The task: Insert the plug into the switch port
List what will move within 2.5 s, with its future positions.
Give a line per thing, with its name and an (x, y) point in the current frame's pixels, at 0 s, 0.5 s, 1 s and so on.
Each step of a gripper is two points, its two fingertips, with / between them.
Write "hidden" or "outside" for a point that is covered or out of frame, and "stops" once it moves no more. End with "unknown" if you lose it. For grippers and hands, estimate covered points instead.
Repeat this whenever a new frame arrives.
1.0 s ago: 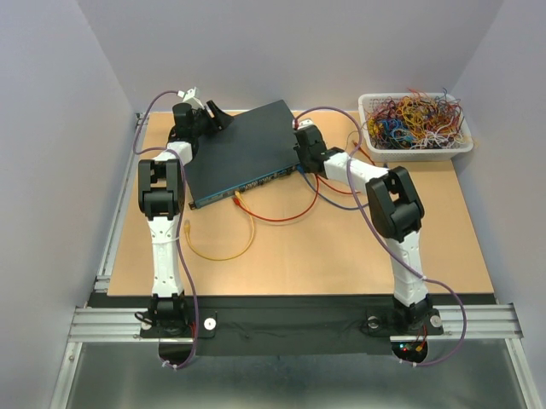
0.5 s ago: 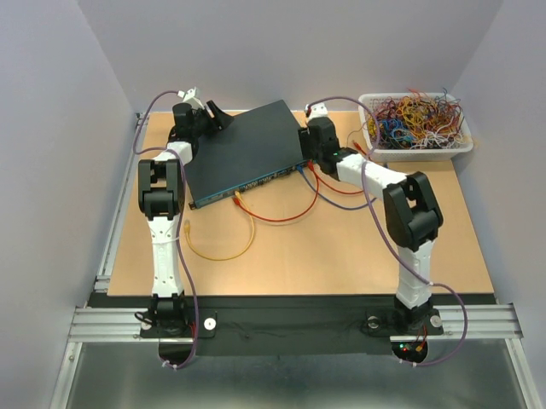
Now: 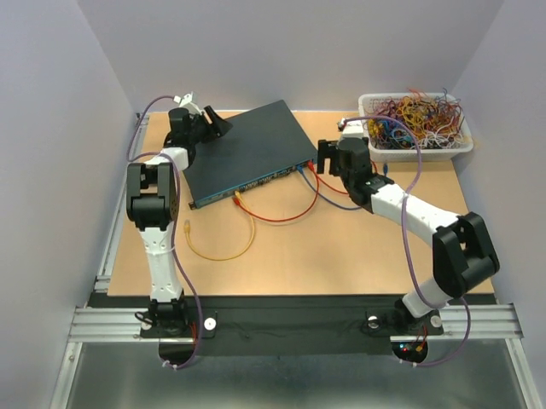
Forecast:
robot's left gripper: (220, 129)/(232, 124) (237, 142)/(252, 141) (218, 180)/(237, 181) (213, 193)/(232, 193) stops
robot's right gripper: (321, 156)/(348, 154) (328, 192)/(354, 190) (331, 203)/(356, 201) stops

